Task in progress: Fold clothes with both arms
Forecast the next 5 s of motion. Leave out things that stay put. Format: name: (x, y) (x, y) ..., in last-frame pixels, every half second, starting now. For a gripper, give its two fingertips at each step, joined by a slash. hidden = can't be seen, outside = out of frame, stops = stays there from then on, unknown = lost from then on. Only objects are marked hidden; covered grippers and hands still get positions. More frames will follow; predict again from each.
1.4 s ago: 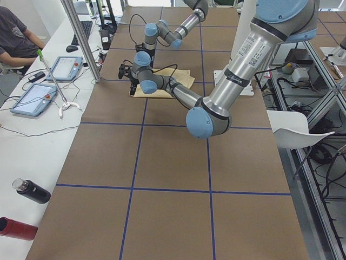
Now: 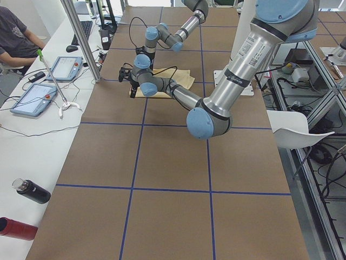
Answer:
robot's left gripper: (132, 97)/(134, 86) (132, 96)/(134, 86) (132, 96)/(134, 85) (132, 95)/(134, 84) (134, 95)/(136, 84) (155, 91)/(155, 79) (179, 90)/(176, 78) (186, 96)/(182, 86) (188, 98)/(184, 88) stops
robot's right gripper: (150, 73)/(148, 65) (150, 72)/(148, 64) (150, 71)/(148, 63) (150, 69)/(149, 61) (149, 64)/(148, 58) (155, 58)/(155, 52) (165, 55)/(167, 51) (167, 56)/(170, 52) stops

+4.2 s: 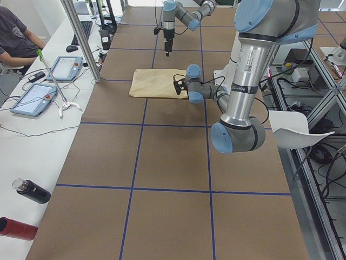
robot's left gripper: (188, 98)/(185, 89) (188, 98)/(185, 89) (188, 99)/(184, 90) (188, 99)/(184, 90) (187, 99)/(185, 92) (187, 96)/(186, 93) (186, 93)/(186, 93) (185, 92)/(185, 92) stops
robot's right gripper: (168, 56)/(170, 52) (168, 56)/(170, 52) (168, 56)/(170, 52) (168, 56)/(170, 52) (168, 56)/(170, 52) (168, 56)/(170, 52) (168, 56)/(171, 52) (173, 63)/(178, 59) (183, 72)/(190, 68) (184, 76)/(192, 71) (184, 79)/(191, 74)

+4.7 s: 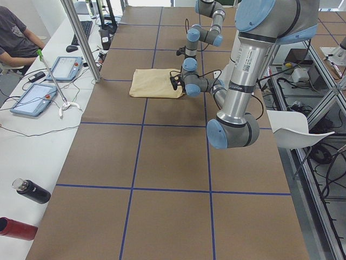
robot's left gripper: (183, 92)/(183, 91) (183, 92)/(183, 91) (183, 91)/(183, 91) (183, 92)/(183, 91) (183, 91)/(183, 91) (184, 90)/(184, 90) (195, 84)/(195, 84) (208, 82)/(208, 82) (199, 79)/(199, 79) (176, 78)/(176, 78) (156, 81)/(156, 81)
robot's right gripper: (184, 77)/(191, 73) (184, 79)/(191, 75) (184, 80)/(192, 75) (185, 80)/(191, 76) (188, 79)/(189, 78) (189, 76)/(189, 76) (193, 73)/(193, 72) (200, 71)/(201, 71) (189, 66)/(189, 66) (172, 63)/(173, 63) (158, 69)/(158, 69)

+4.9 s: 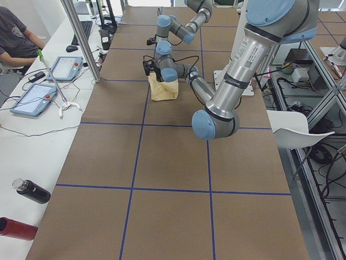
robot's left gripper: (158, 81)/(158, 80) (153, 88)/(153, 87) (153, 90)/(153, 89) (153, 91)/(152, 86) (148, 99)/(146, 86) (146, 105)/(145, 93) (147, 108)/(146, 95) (147, 110)/(146, 97) (147, 112)/(146, 99) (144, 112)/(143, 99) (141, 112)/(141, 99)
robot's right gripper: (159, 69)/(159, 69) (153, 73)/(153, 73) (151, 75)/(151, 74) (149, 75)/(152, 73) (151, 74)/(157, 70) (162, 83)/(167, 77) (159, 84)/(161, 76) (150, 85)/(151, 77) (143, 81)/(144, 73) (137, 75)/(138, 67) (143, 75)/(143, 68)

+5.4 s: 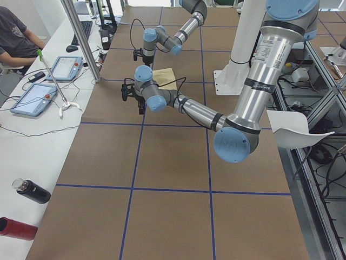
robot's left gripper: (141, 113)/(140, 99) (141, 113)/(140, 100) (137, 113)/(138, 99) (125, 117)/(127, 103) (118, 123)/(120, 109) (110, 132)/(117, 119) (108, 147)/(119, 135) (114, 165)/(127, 150) (132, 184)/(142, 167) (139, 190)/(148, 172) (147, 187)/(154, 168)
robot's right gripper: (147, 78)/(147, 71) (145, 80)/(145, 72) (140, 73)/(140, 65) (134, 49)/(135, 42) (134, 35)/(136, 29) (140, 24)/(141, 18) (151, 12)/(150, 5) (160, 7)/(158, 2) (165, 7)/(165, 4) (168, 6)/(168, 3) (168, 4)/(169, 0)

